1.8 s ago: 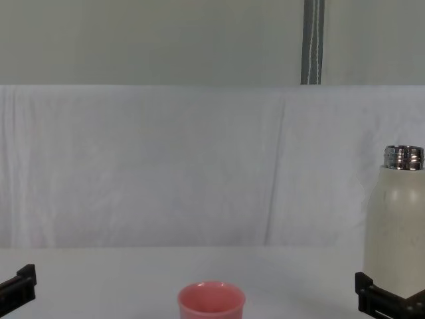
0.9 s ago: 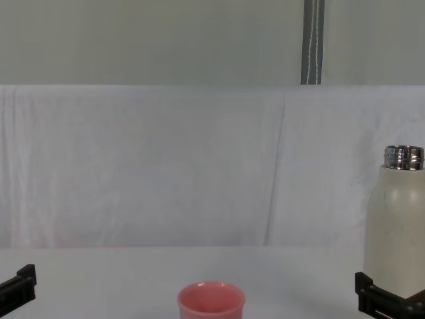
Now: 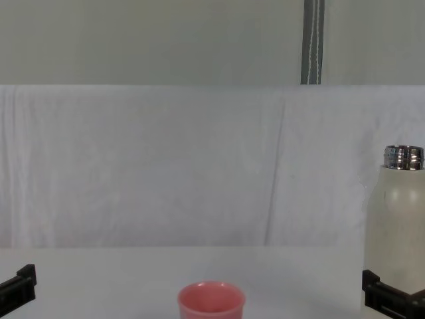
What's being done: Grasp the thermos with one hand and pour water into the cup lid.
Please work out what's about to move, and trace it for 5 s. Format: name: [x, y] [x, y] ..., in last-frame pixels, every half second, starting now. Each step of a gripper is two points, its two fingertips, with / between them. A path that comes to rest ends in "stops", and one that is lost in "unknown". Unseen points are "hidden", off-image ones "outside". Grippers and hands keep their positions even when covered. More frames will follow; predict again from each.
robot's right gripper: [364, 270]/outside [374, 260]/outside [379, 260]/outside [381, 259]/outside [375, 250]/outside [371, 250]/outside [365, 249]/[421, 247] [361, 241]/[416, 239] [355, 236]/[409, 234] stops

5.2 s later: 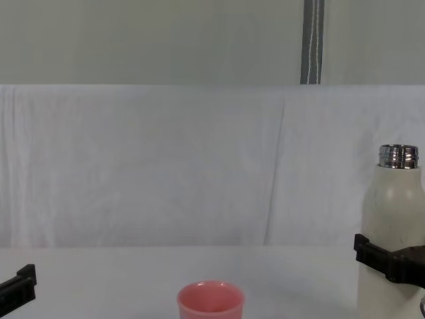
cream thermos bottle: [393, 243] [394, 230] [391, 205] [373, 185] [359, 190] [343, 202] [333, 221] [323, 241] [320, 245] [318, 245] [315, 246]
robot's right gripper: [356, 235]/[407, 233] [356, 220]/[407, 214] [355, 196]/[406, 182] [336, 187]/[382, 158] [323, 201]/[361, 158] [310, 216]/[340, 165] [300, 237]/[324, 181] [298, 261]/[318, 203] [294, 280]/[310, 220] [295, 281]/[306, 220] [292, 270]/[302, 209]

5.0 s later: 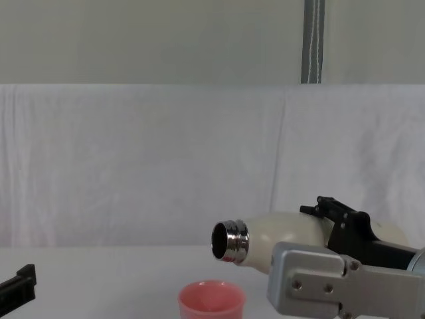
cream thermos bottle: [315, 246] [316, 242] [316, 239] [318, 236] [322, 235] [320, 233] [318, 231] [316, 229] stops
robot's right gripper: [292, 270]/[302, 209] [291, 266]/[298, 204] [293, 262]/[299, 200] [297, 260]/[302, 199] [300, 258]/[305, 197] [299, 258]/[304, 197] [295, 257]/[300, 196] [295, 254]/[299, 193] [295, 251]/[299, 189] stops

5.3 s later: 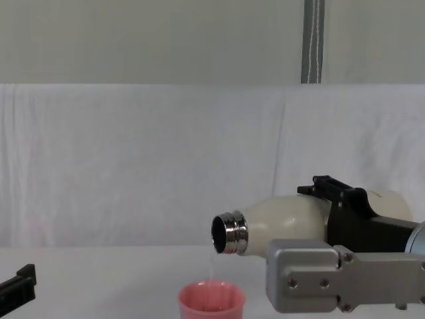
cream thermos bottle: [317, 227] [318, 222] [316, 214] [319, 209] [340, 201] [362, 201] [376, 209] [389, 218] [401, 227] [400, 235] [398, 241]
robot's right gripper: [297, 252]/[300, 190] [293, 246]/[303, 185] [289, 237]/[306, 177] [291, 226]/[318, 170] [309, 211]/[346, 165] [324, 206]/[369, 171] [340, 200]/[390, 175] [354, 203]/[406, 190] [364, 218]/[415, 210] [362, 225]/[413, 220] [361, 232]/[411, 227]

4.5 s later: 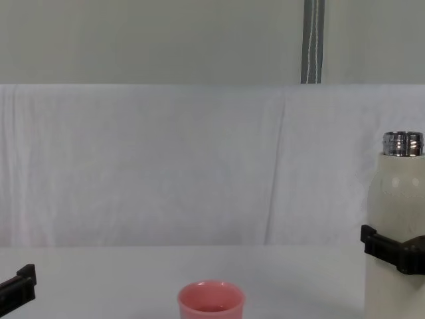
cream thermos bottle: [400, 235] [398, 241] stops
robot's right gripper: [362, 225]/[413, 220] [361, 232]/[411, 227] [361, 232]/[412, 228] [360, 232]/[413, 228] [361, 232]/[413, 228] [364, 231]/[417, 227] [366, 234]/[420, 230] [375, 236]/outside [387, 238]/outside [401, 251]/outside [392, 270]/outside

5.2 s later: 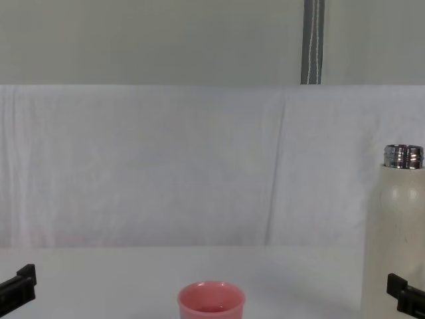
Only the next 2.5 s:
robot's right gripper: [387, 275]/outside [365, 287]/[420, 274] [336, 294]/[390, 279] [329, 298]/[383, 282] stops

